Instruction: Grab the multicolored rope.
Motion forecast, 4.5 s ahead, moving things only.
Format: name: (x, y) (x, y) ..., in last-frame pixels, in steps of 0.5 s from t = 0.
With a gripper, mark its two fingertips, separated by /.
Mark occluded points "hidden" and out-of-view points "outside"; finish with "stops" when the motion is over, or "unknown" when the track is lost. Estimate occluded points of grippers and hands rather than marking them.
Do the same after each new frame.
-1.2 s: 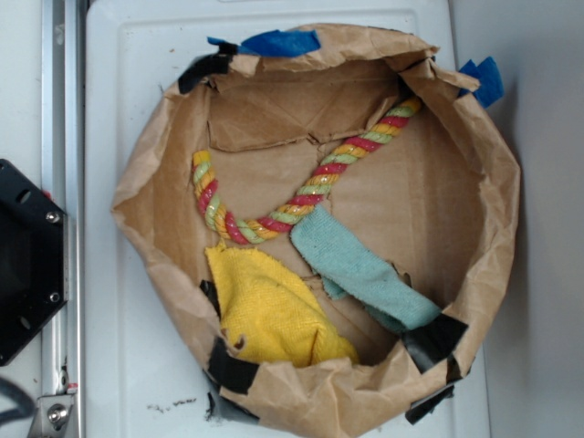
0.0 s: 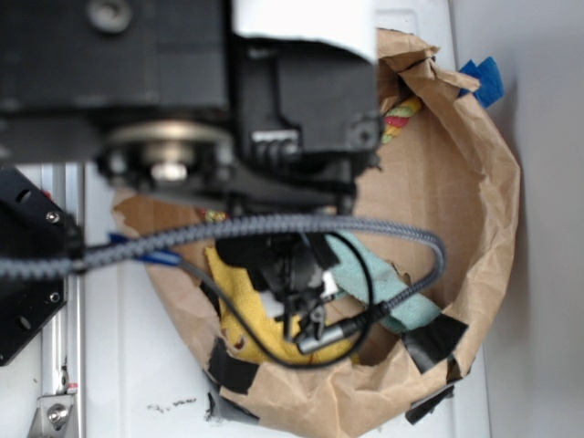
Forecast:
multicolored twisted rope: (307, 195) (307, 195) (307, 195) (307, 195) (307, 195) (307, 196) (308, 197) (308, 199) (302, 203) (285, 209)
black robot gripper: (285, 294)/(228, 203) (308, 286)/(251, 195) (319, 269)/(265, 186) (317, 252)/(264, 176) (358, 210)/(305, 137) (367, 205)/(319, 137) (360, 198)/(324, 150) (353, 191)/(329, 162) (335, 203)/(315, 176) (293, 230)/(275, 200)

